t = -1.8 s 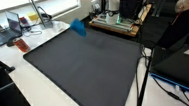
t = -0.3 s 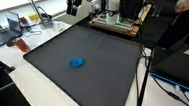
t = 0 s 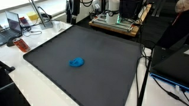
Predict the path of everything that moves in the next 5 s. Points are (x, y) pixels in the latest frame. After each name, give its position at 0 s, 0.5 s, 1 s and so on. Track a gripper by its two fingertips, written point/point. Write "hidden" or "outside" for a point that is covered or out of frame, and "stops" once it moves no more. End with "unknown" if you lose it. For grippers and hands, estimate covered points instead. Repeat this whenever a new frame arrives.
gripper: (69, 23)/(73, 25) (69, 30)/(72, 34) (71, 36)/(74, 41) (75, 40)/(79, 46) (79, 42)/(82, 50) (82, 45)/(85, 55) (84, 49)/(87, 61) (82, 53)/(85, 66) (76, 55)/(79, 69) (72, 54)/(76, 67) (70, 52)/(74, 64)

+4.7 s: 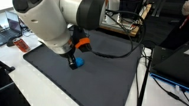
gripper: (72, 53)/(75, 66) (70, 52)/(73, 64) (68, 51)/(71, 63) (66, 50)/(68, 60) (62, 48)/(63, 57) (59, 47)/(60, 54) (55, 49)/(58, 54) (54, 53)/(58, 58) (54, 54)/(58, 58) (58, 50)/(63, 53) (62, 48)/(67, 50)

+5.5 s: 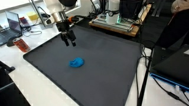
gripper: (68, 46)/(75, 46) (74, 43)/(82, 42) (75, 41)/(84, 43) (78, 42)/(87, 45) (82, 44)/(90, 48) (82, 45)/(91, 49) (81, 47)/(90, 51) (78, 50)/(88, 55) (76, 52)/(85, 57) (74, 53)/(83, 59) (75, 56)/(84, 61)

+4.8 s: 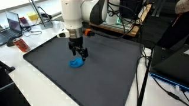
blue cloth: (77, 62) (77, 62) (76, 63) (75, 63) (75, 63) (79, 59) (83, 42) (81, 21) (77, 5) hidden hidden
gripper: (75, 55)/(84, 60) (75, 57)/(83, 63) (74, 59)/(83, 64) (75, 61)/(82, 66) (77, 62)/(80, 64) (83, 60)/(84, 61) (85, 39)/(85, 39) (82, 15)/(83, 15) outside outside outside

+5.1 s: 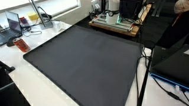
blue cloth: hidden hidden hidden (95, 52) (97, 51) (98, 50) stops
gripper: outside outside outside outside outside outside (74, 6)/(87, 5) (78, 24)/(89, 26) (82, 31)/(91, 36) (87, 33)/(97, 38) (90, 34)/(100, 39)

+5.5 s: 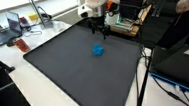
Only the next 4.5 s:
gripper: (94, 34)/(104, 39) (95, 39)/(105, 45) (94, 43)/(105, 49) (96, 46)/(107, 53) (101, 49)/(110, 57) (106, 49)/(114, 58) (105, 46)/(113, 55) (106, 43)/(115, 51) (105, 41)/(115, 48) (104, 40)/(114, 44)

